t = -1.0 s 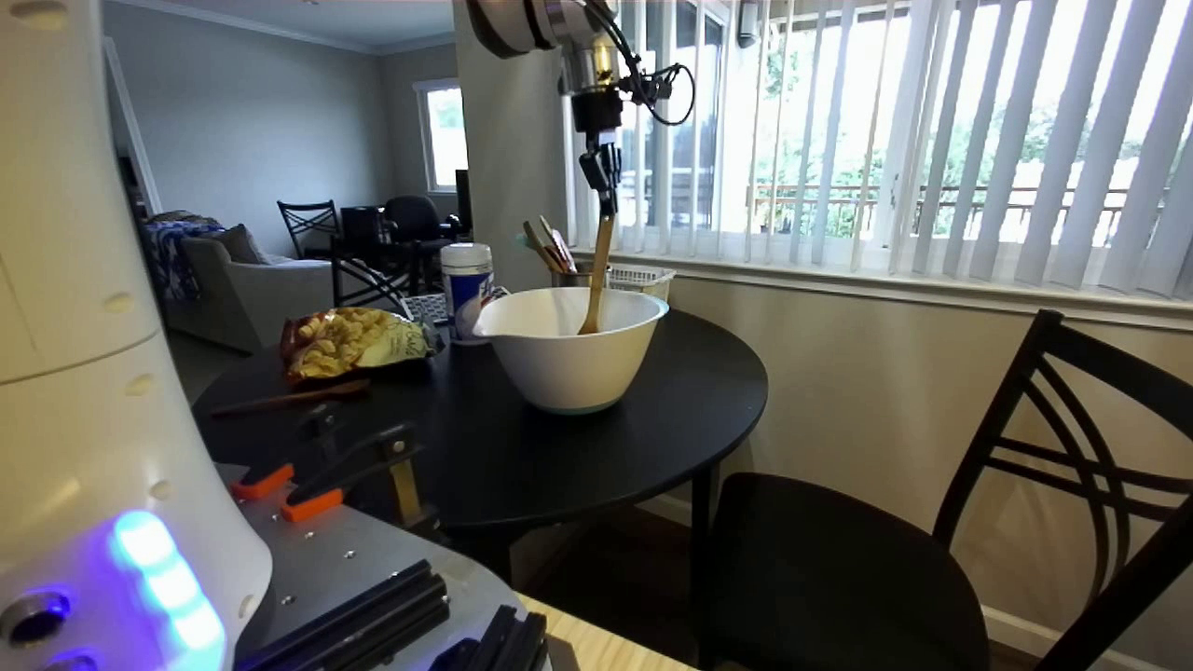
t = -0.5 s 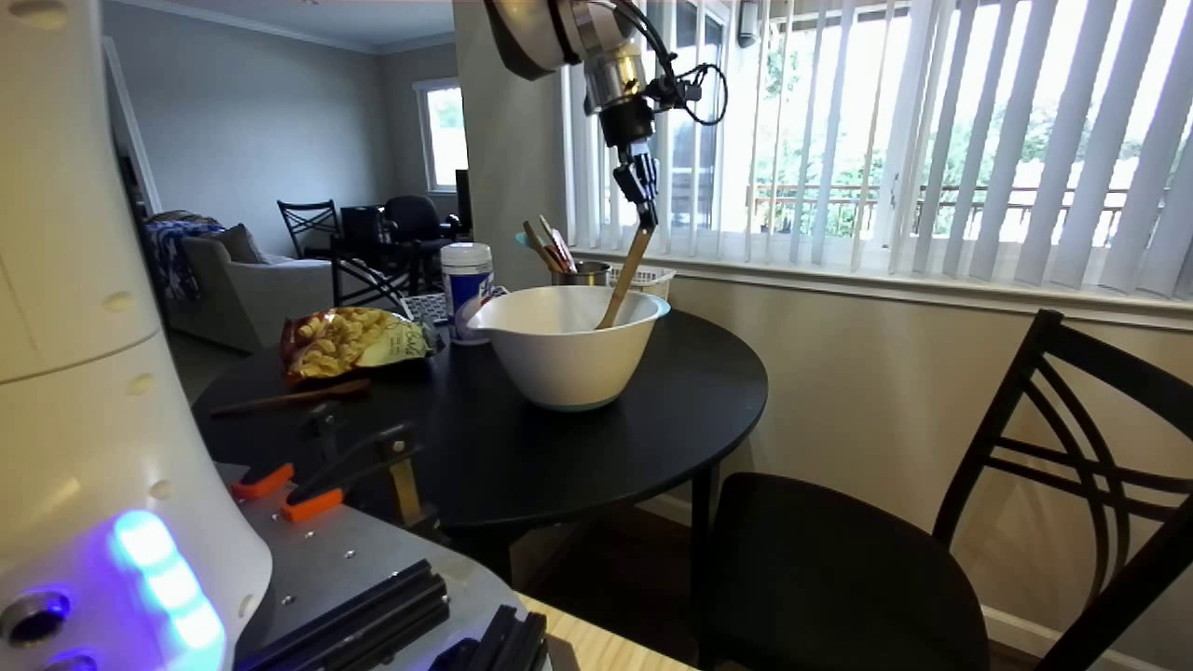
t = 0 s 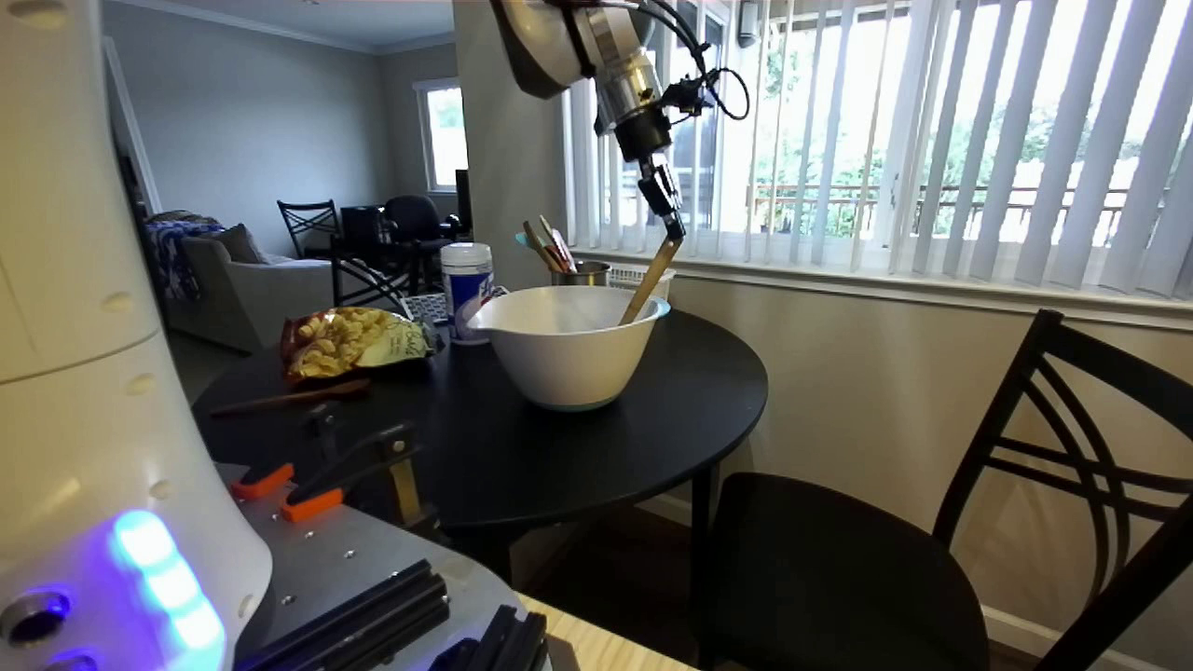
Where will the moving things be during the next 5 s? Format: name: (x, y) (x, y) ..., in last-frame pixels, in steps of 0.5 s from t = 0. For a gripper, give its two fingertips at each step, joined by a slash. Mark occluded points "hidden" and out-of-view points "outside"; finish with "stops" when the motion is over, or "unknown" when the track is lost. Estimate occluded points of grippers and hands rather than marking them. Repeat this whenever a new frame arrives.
wooden spoon: (636, 304) (623, 302) (604, 299) (572, 295) (545, 286) (522, 277) (536, 272) (573, 279) (584, 281) (584, 281) (572, 282)
gripper: (681, 237)/(679, 238) (685, 241)/(685, 242) (649, 225)/(650, 225) (601, 214)/(602, 213) (553, 206)/(553, 206) (519, 194)/(517, 193) (517, 193)/(515, 192) (562, 198)/(560, 198) (565, 208)/(562, 208) stops

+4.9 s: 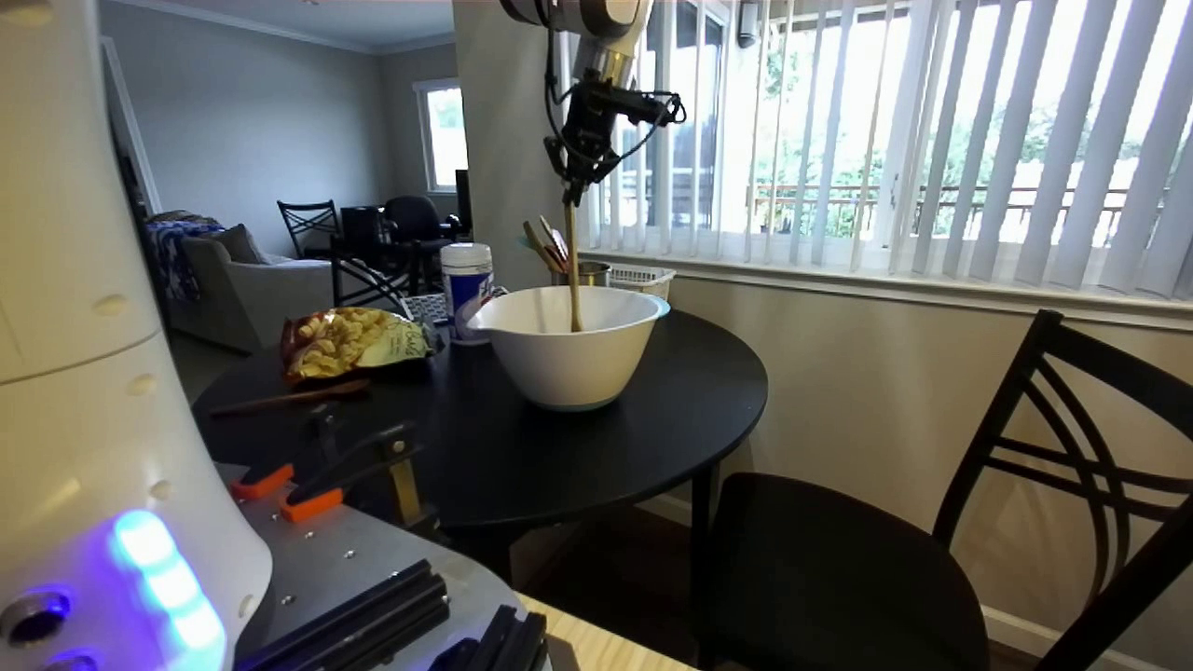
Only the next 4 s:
wooden spoon: (574, 281) (555, 288) (540, 294) (526, 299) (533, 313) (542, 328) (552, 349) stops
gripper: (572, 206)/(567, 205) (560, 210)/(555, 209) (539, 218)/(534, 216) (518, 226)/(512, 224) (519, 246)/(512, 245) (551, 269)/(545, 269) (558, 282)/(536, 281) stops

